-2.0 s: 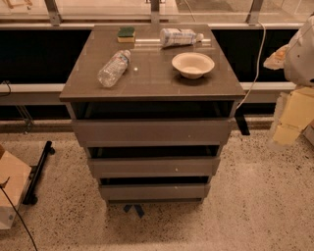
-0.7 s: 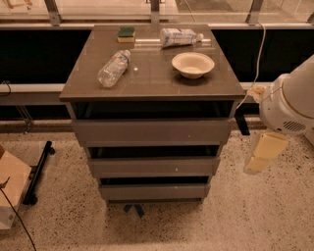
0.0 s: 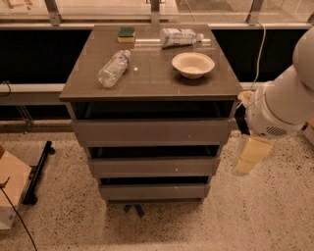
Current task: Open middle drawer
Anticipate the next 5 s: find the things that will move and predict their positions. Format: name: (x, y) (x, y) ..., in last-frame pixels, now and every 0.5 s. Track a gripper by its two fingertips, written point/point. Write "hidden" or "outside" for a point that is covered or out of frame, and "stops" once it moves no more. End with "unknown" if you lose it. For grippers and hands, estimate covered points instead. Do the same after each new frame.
robot gripper: (238, 174)/(238, 97) (224, 176)/(227, 104) (212, 179)/(218, 114) (210, 182)/(216, 118) (204, 190)/(212, 129) (201, 193)/(209, 136) (198, 195)/(207, 143) (197, 196)/(207, 144) (192, 197)/(204, 149) (190, 197)/(204, 153) (189, 192)/(204, 152)

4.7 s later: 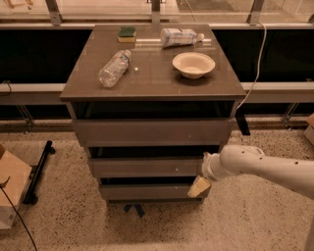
gray drawer: (154, 163) (154, 163) (154, 163) (154, 163) (154, 164) (154, 169) (154, 170) (154, 170) (154, 171) (154, 173) (154, 177)
robot gripper: (190, 196)/(205, 153) (189, 190)/(203, 152) (186, 187)/(200, 152) (184, 185)/(197, 154) (186, 182)/(195, 156) (187, 177)/(191, 165) (187, 179)/(190, 167) (186, 179)/(190, 167) (187, 190)/(189, 167) (198, 206)/(190, 170) (200, 211)/(191, 179)

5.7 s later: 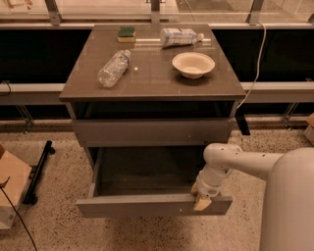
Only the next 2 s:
robot gripper: (197, 209)/(192, 194) (197, 212)/(193, 197) (198, 216)/(194, 201) (200, 222)/(194, 202) (204, 232)/(194, 200)

